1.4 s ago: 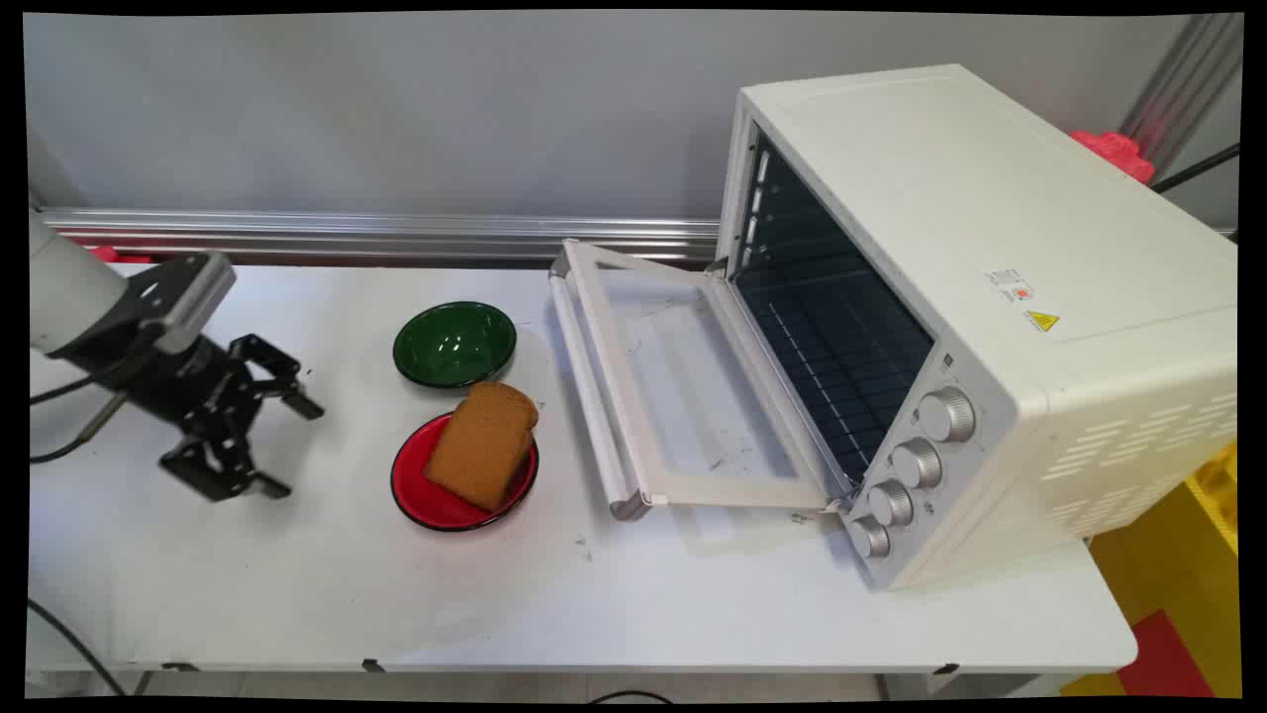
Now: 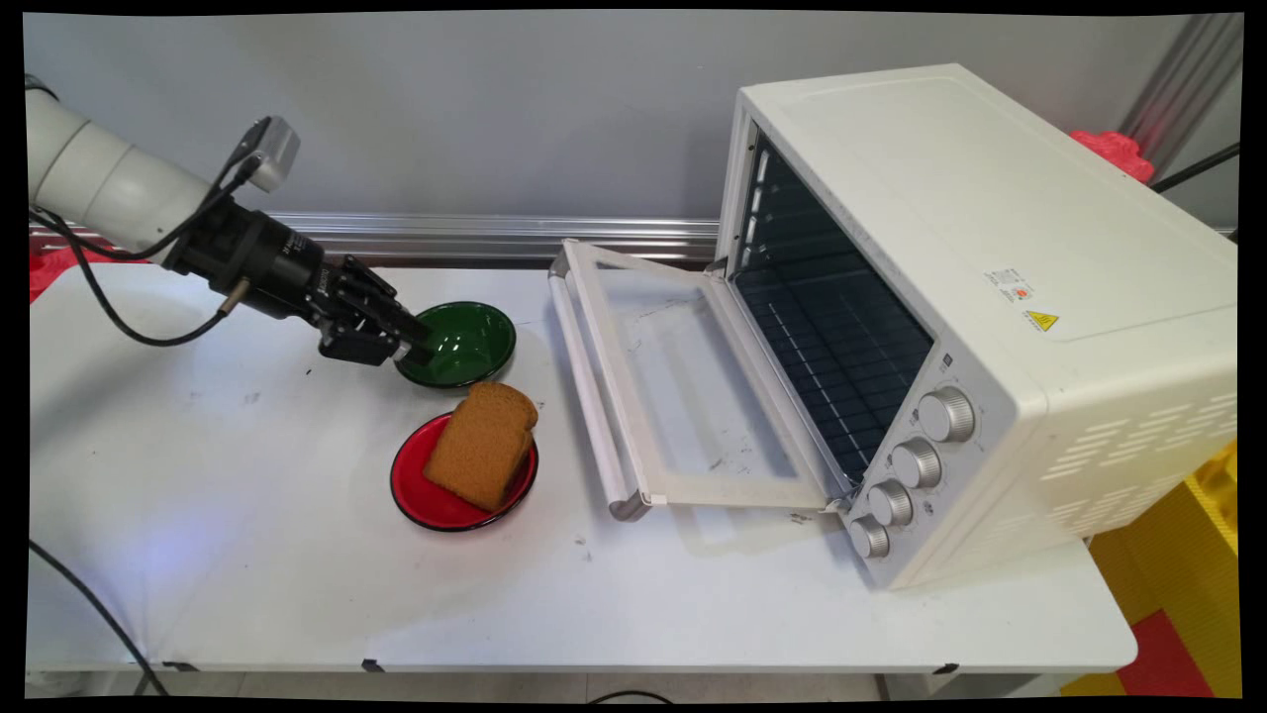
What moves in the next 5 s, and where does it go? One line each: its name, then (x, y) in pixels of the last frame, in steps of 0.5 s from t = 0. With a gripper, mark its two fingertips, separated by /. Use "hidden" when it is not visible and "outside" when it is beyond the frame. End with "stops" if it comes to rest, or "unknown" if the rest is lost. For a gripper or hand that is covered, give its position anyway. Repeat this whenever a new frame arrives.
white oven door with glass window: (685, 384) (685, 384) (685, 384) (685, 384) (685, 384) (685, 384) (685, 384) (685, 384) (686, 377) (689, 370) (697, 358)
black robot gripper: (428, 358)/(432, 351) (456, 359)/(460, 351) (485, 360)/(489, 352) (518, 369)/(522, 359) (543, 372)/(547, 364) (557, 380)/(561, 370) (569, 384)/(573, 376) (581, 387)/(585, 379) (591, 376)/(595, 368) (603, 362)/(607, 354) (618, 340)/(622, 333)

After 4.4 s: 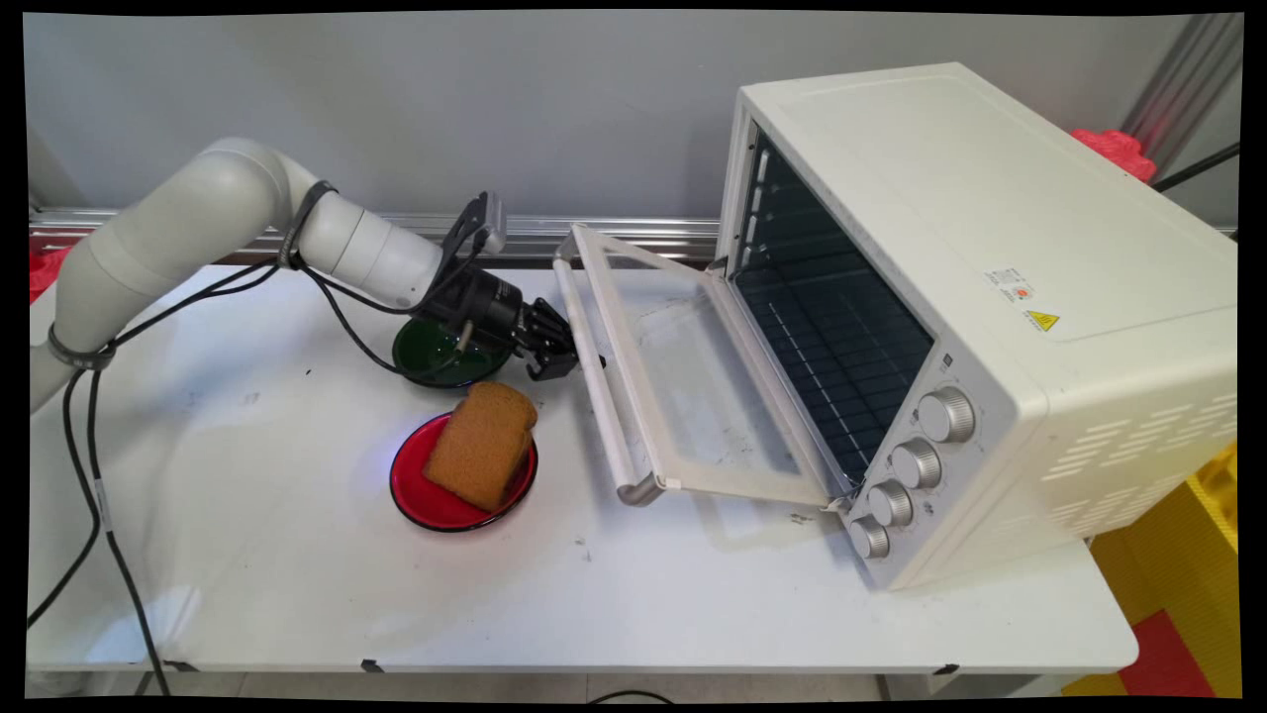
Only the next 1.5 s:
white oven door with glass window: (687, 372) (695, 360) (711, 344) (751, 323)
black robot gripper: (600, 366)/(604, 358) (615, 345)/(619, 337) (641, 319)/(645, 311) (670, 297)/(674, 288)

